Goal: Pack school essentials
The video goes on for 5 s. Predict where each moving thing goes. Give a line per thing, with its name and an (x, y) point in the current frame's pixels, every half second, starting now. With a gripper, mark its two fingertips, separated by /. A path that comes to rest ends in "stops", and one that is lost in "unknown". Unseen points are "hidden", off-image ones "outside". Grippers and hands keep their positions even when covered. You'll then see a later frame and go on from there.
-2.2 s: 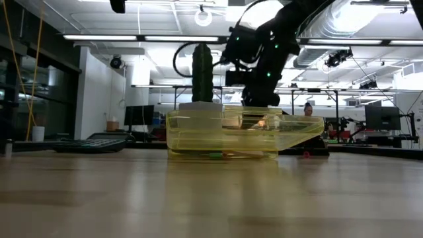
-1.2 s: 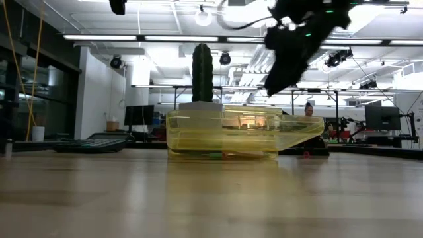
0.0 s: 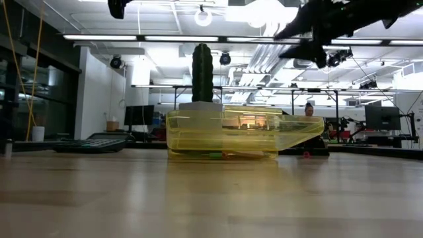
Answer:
small red clip: (306, 155) (306, 155) (306, 155) (311, 155) (314, 155) (321, 143) hidden hidden hidden hidden hidden
robot's right gripper: (273, 38)/(277, 55) (288, 103)/(305, 110) (299, 150)/(320, 152) (306, 158)/(322, 159) (315, 159)/(321, 159) (324, 152)/(326, 152) (280, 73)/(281, 74) outside (250, 61)/(250, 63) (246, 127)/(248, 128) (232, 100)/(240, 109)

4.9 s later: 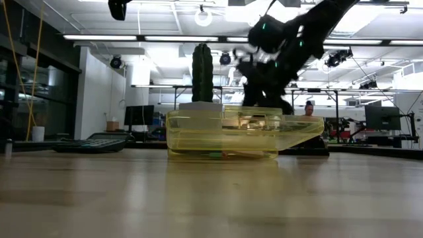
yellow ruler: hidden hidden hidden hidden hidden hidden hidden hidden hidden (371, 40) (283, 23)
robot's right gripper: (240, 121)/(248, 127) outside/(252, 14) outside outside (273, 16)/(274, 36) outside outside outside outside (334, 41)/(334, 41) (244, 10)/(244, 10)

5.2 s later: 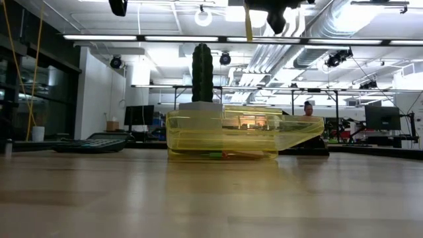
yellow ruler: (247, 16) (249, 16) (233, 81) (237, 119) (238, 139) (239, 151) stops
robot's right gripper: (246, 6)/(246, 6) (247, 5)/(247, 5) (226, 67)/(226, 67) (230, 110)/(230, 110) (227, 109)/(226, 110) (253, 93)/(246, 102) (261, 43)/(261, 60) outside/(258, 4) stops

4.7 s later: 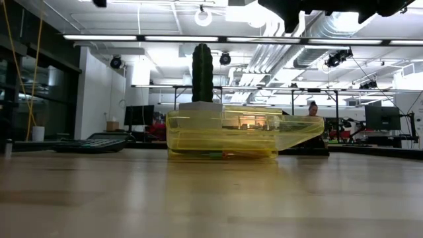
robot's left gripper: outside outside (106, 30)/(106, 30) (105, 48)/(105, 48) (107, 52)/(107, 52) (107, 52)/(107, 52) (107, 52)/(107, 52) (107, 53)/(107, 53) (107, 53)/(107, 53) (106, 50)/(106, 50) (103, 48)/(103, 48)
robot's right gripper: outside/(258, 2) outside/(258, 3) outside/(258, 6) outside/(258, 9) (273, 10)/(272, 19) (321, 14)/(321, 14) (345, 8)/(345, 8) (346, 45)/(346, 45) (337, 58)/(337, 58) stops

